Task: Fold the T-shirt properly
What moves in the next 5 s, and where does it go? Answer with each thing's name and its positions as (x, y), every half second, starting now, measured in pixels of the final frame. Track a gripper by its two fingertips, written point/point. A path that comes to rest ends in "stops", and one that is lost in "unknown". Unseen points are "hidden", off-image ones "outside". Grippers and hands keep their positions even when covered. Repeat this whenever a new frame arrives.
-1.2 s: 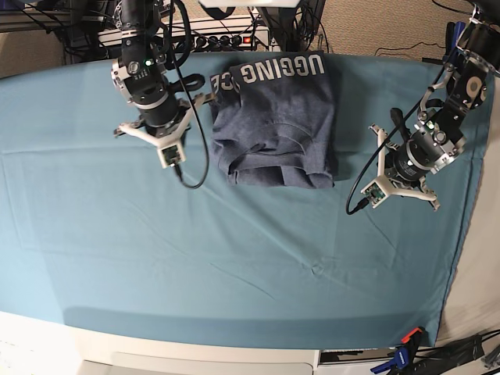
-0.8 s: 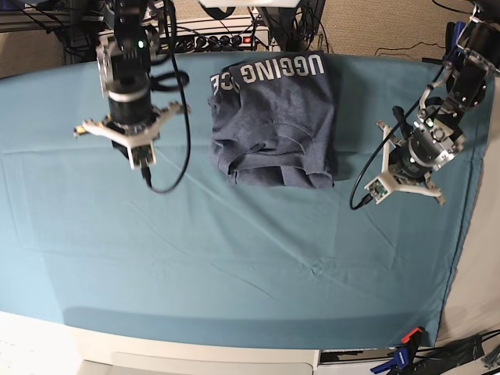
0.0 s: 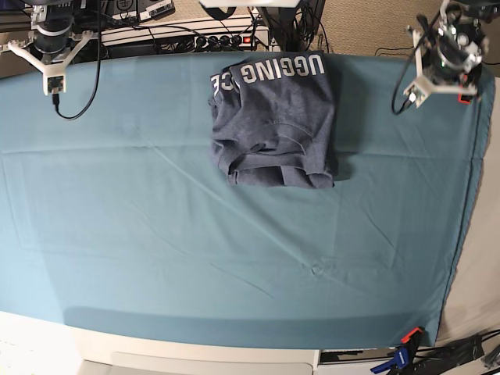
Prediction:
robot's left gripper: (432, 84)/(431, 84) (383, 14)/(382, 13) (384, 6)/(383, 6) outside (382, 7)/(381, 7) outside outside outside (346, 4)/(345, 3) (334, 18)/(333, 18) (344, 19)/(343, 19)
robot's right gripper: (48, 62)/(48, 62) (72, 56)/(71, 56) (95, 28)/(94, 28) outside outside outside outside outside (174, 19)/(174, 19) (174, 34)/(173, 34) (170, 25)/(169, 25)

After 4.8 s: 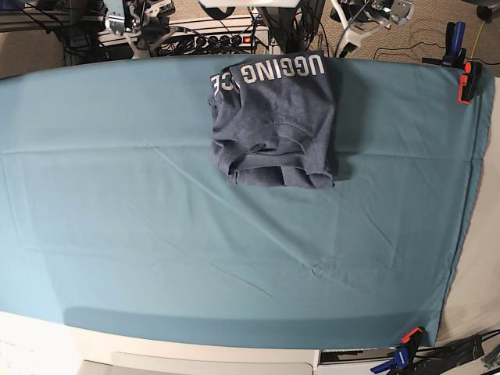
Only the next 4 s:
robot's left gripper: (337, 18)/(336, 18) (337, 19)/(336, 19) (334, 25)/(333, 25) (333, 26)/(332, 26) (328, 12)/(327, 12) (345, 13)/(344, 13) (338, 15)/(337, 14) (332, 14)/(331, 14) (328, 11)/(327, 10)
robot's right gripper: (172, 30)/(172, 30) (170, 25)/(169, 25) (184, 20)/(183, 20) (190, 10)/(190, 10) (195, 4)/(194, 4) (181, 9)/(181, 9) (195, 16)/(194, 16) (198, 21)/(198, 21) (198, 21)/(198, 21)

